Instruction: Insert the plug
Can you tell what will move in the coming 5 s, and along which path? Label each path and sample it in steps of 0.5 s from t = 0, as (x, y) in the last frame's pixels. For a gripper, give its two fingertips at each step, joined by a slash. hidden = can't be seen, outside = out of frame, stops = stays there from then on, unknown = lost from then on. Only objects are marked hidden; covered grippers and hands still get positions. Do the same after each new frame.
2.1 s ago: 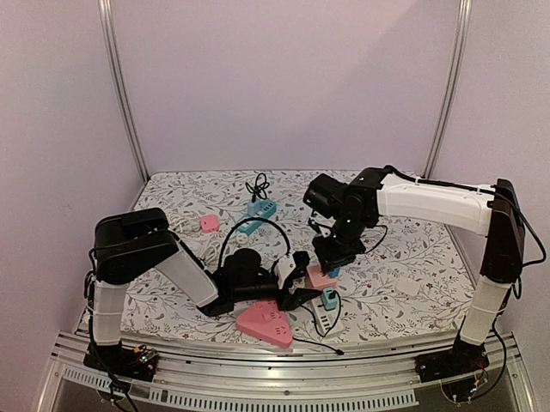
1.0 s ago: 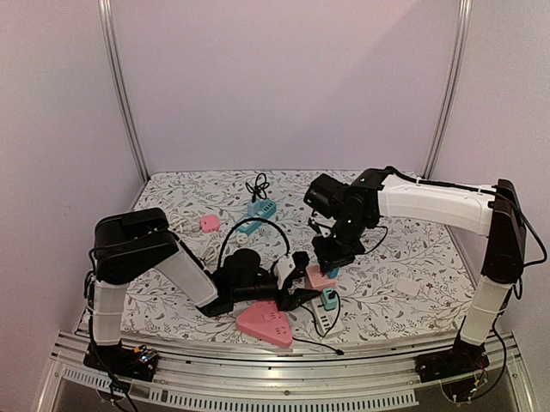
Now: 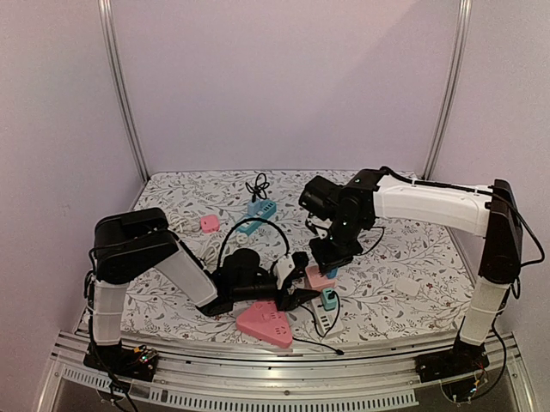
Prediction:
robot's right gripper: (321, 275)/(326, 273) (321, 273)/(325, 272) (320, 273)/(325, 271) (315, 275)/(320, 273) (317, 274)/(322, 273) (321, 275)/(325, 273) (322, 275)/(327, 273) (325, 275)/(330, 273) (322, 274)/(326, 272) (315, 273)/(330, 266) (311, 271)/(336, 258)

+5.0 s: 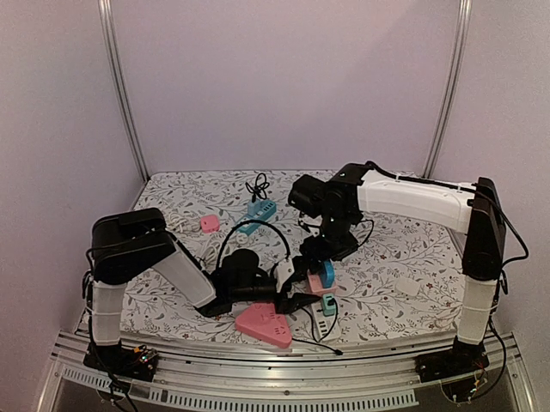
robot's right gripper: (312, 271)/(336, 259) (314, 261)/(337, 251) (326, 270)/(331, 269) (324, 271)/(329, 270) (325, 276)/(338, 271) (322, 270)/(347, 260) (328, 260)/(349, 255) (335, 264)/(340, 263) (333, 265)/(338, 265) (332, 266)/(337, 265) (326, 278)/(341, 275)

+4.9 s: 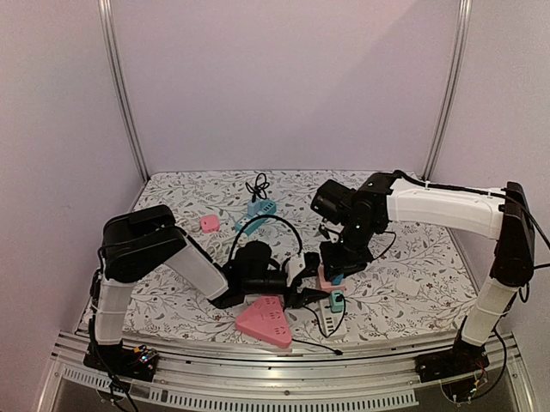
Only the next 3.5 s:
pink triangular power strip: (266, 322) (266, 322) (255, 323) stops
robot's left gripper: (323, 274)/(327, 294) (319, 274)/(324, 305) (306, 274)/(311, 311) (296, 258)/(296, 301) (207, 192)/(224, 228) (132, 218)/(162, 232) (117, 230)/(147, 233) (113, 233)/(141, 233)
robot's right gripper: (327, 278)/(341, 275) (320, 269)/(355, 259) (334, 240)/(369, 232) (369, 215)/(402, 215) (388, 223)/(419, 227) (401, 230)/(432, 236) (412, 232)/(443, 239) (432, 228)/(464, 238)

